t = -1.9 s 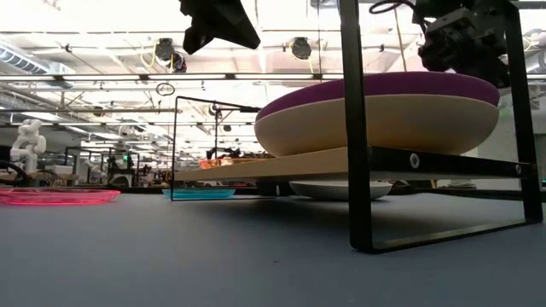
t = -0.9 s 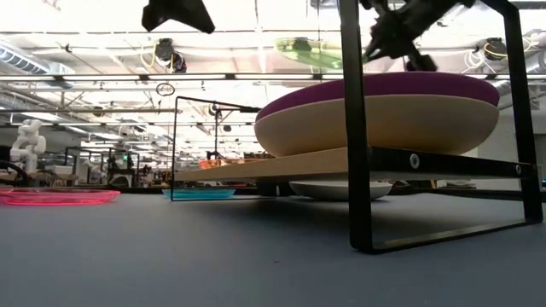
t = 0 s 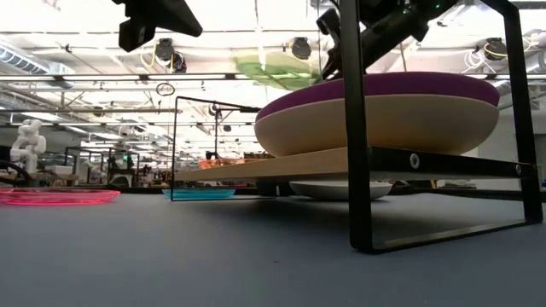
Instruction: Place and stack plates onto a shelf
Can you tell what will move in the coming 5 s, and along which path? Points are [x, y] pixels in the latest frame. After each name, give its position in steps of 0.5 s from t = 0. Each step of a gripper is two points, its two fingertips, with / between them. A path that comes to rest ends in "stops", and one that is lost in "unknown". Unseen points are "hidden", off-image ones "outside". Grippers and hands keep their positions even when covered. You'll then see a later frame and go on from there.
translucent green plate: [278, 71] [266, 96] [244, 120] [237, 154] [241, 156] [245, 158] [253, 157] [249, 159] [245, 162] stops
robot's right gripper: [313, 94]/[313, 94] [307, 114]/[307, 114] [289, 139]/[289, 139] [282, 166]/[282, 166] [290, 174]/[290, 174] [290, 167]/[290, 167] [299, 165]/[299, 165] [294, 161]/[295, 162] [291, 148]/[299, 156] [328, 121]/[336, 129] [363, 118]/[372, 124]

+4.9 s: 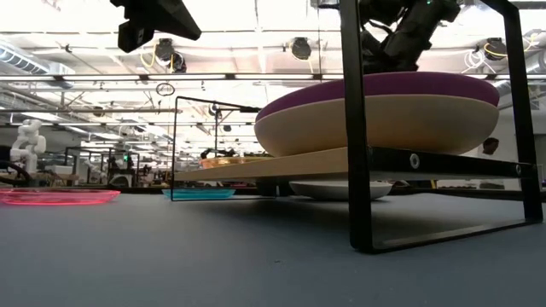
grey deep plate: [340, 189] [340, 189] [340, 189] [340, 189] [343, 189] [355, 182] [356, 182] [353, 172] [351, 125] [350, 73] [353, 48]
robot's left gripper: [200, 37]/[201, 34] [200, 37]/[201, 34] [200, 38]/[201, 35] [205, 45]/[206, 42] [207, 49]/[208, 47] [207, 49]/[208, 47] [207, 49]/[208, 47] [207, 49]/[208, 47] [198, 59]/[200, 57] stops
robot's right gripper: [360, 117]/[369, 124] [373, 151]/[383, 156] [377, 174]/[389, 181] [383, 186]/[397, 194] [387, 192]/[393, 197] [394, 197]/[394, 197] [393, 197]/[398, 200] [390, 200]/[390, 200] [377, 162]/[377, 162] [378, 116]/[378, 116] [381, 93]/[381, 93]

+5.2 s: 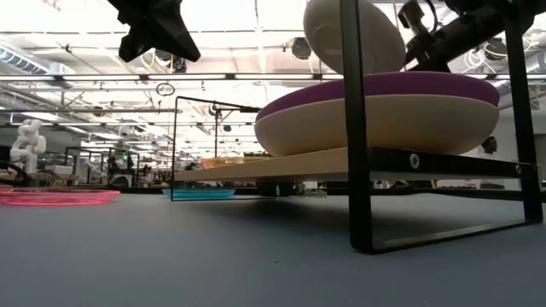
grey deep plate: [354, 38] [358, 15] [351, 12] [343, 15] [342, 26] [354, 38] [367, 53] [380, 61] [384, 71] [383, 93] [381, 87]
robot's right gripper: [384, 85]/[384, 85] [386, 59]/[386, 59] [380, 54]/[380, 54] [373, 66]/[373, 66] [375, 86]/[375, 86] [388, 104]/[388, 104] [386, 113]/[386, 114] [383, 120]/[384, 120] [397, 137]/[397, 137] [393, 136]/[394, 139] [384, 116]/[386, 123]

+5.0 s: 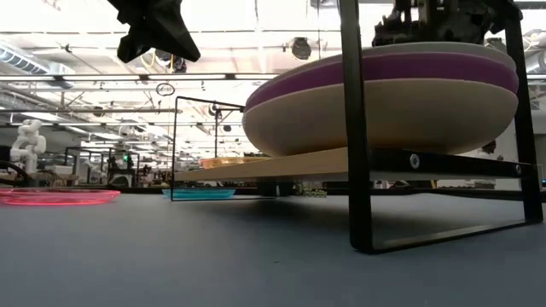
grey deep plate: [381, 87] [384, 88] [387, 89] [387, 92] [383, 99] [380, 105] stops
purple deep plate: [381, 97] [385, 98] [388, 99] [388, 102] [384, 107] [381, 113] stops
beige deep plate: [381, 119] [384, 121] [388, 122] [388, 125] [384, 127] [381, 130] stops
robot's left gripper: [199, 59]/[200, 57] [199, 59]/[200, 57] [198, 60]/[199, 58] [198, 60]/[199, 58] [225, 28]/[226, 25] [261, 51]/[262, 48] [207, 52]/[208, 49] [139, 88]/[141, 87] [66, 146]/[69, 145] [76, 147]/[74, 148] [74, 161]/[69, 169]
robot's right gripper: [384, 116]/[386, 123] [379, 101]/[379, 101] [369, 139]/[369, 139] [358, 155]/[358, 155] [349, 111]/[349, 111] [371, 91]/[371, 91] [388, 97]/[388, 97] stops

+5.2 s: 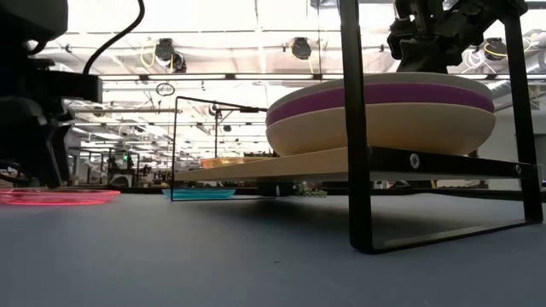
translucent pink plate: [59, 196] [59, 196] [59, 196] [62, 194] [81, 178] [107, 144] [130, 118] [152, 101] [174, 83] [200, 72] [229, 76]
robot's left gripper: [66, 180]/[56, 187] [63, 190]/[54, 197] [54, 199]/[46, 205] [55, 198]/[55, 198] [76, 174]/[76, 174] [94, 133]/[94, 133] [87, 82]/[87, 82] [84, 69]/[84, 69] [115, 71]/[115, 71] [159, 65]/[159, 65] [181, 79]/[181, 79]

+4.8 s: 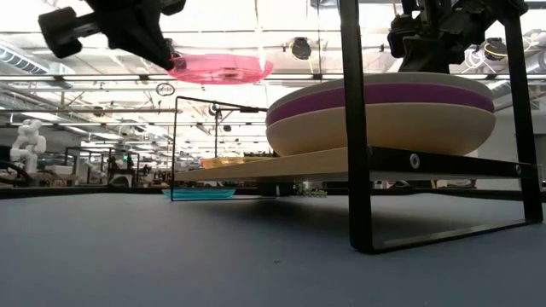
translucent pink plate: [218, 69] [246, 86] [247, 105] [248, 123] [249, 135] [249, 138] [250, 141] [248, 151] [246, 160] stops
robot's left gripper: [172, 69]/[172, 69] [202, 90]/[202, 90] [216, 110]/[216, 110] [222, 123]/[222, 123] [222, 132]/[222, 132] [223, 133]/[223, 133] [223, 133]/[223, 133] [217, 141]/[213, 142] [235, 127]/[221, 132] [230, 83]/[224, 80] [210, 78]/[208, 65]
robot's right gripper: [390, 100]/[390, 100] [391, 100]/[391, 100] [391, 101]/[391, 101] [392, 102]/[392, 102] [392, 102]/[392, 102] [390, 103]/[390, 103] [390, 103]/[390, 103] [389, 104]/[389, 104] [389, 104]/[389, 104] [395, 100]/[395, 100] [464, 117]/[464, 117]

